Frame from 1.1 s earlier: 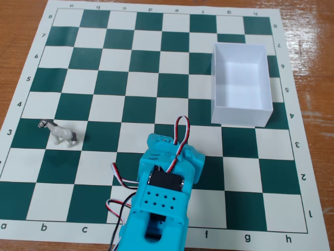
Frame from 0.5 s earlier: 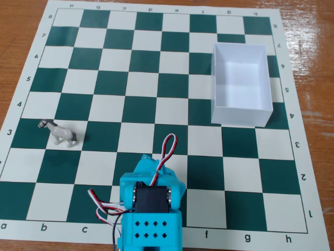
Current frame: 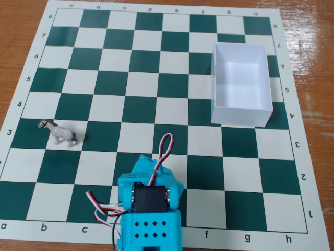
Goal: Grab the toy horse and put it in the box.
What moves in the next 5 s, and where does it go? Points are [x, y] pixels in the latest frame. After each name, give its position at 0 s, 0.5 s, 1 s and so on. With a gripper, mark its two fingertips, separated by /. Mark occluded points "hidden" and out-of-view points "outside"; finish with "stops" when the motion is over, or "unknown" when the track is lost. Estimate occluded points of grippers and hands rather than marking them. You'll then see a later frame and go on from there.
gray toy horse: [59, 133] [59, 133] [59, 133] [59, 133] [59, 133] [59, 133] [59, 133] [59, 133] [59, 133] hidden [127, 81]
gripper: outside outside [150, 206]/[136, 207] [131, 180]/[113, 187] [101, 154]/[85, 163] [98, 147]/[81, 157] [102, 152]/[79, 165] [94, 151]/[72, 164] [92, 149]/[72, 162] [91, 146]/[86, 149] [138, 111]/[132, 112]

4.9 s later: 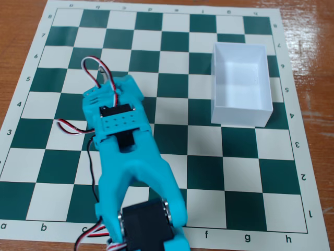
gray toy horse: [109, 87] [190, 65] [239, 68] hidden [230, 78] stops
gripper: [124, 118]/[118, 120] [201, 91]/[195, 90] [239, 99]/[233, 96] [243, 100]/[222, 92] [207, 106]/[184, 99] [168, 180]/[142, 176] outside/[137, 250] outside stops

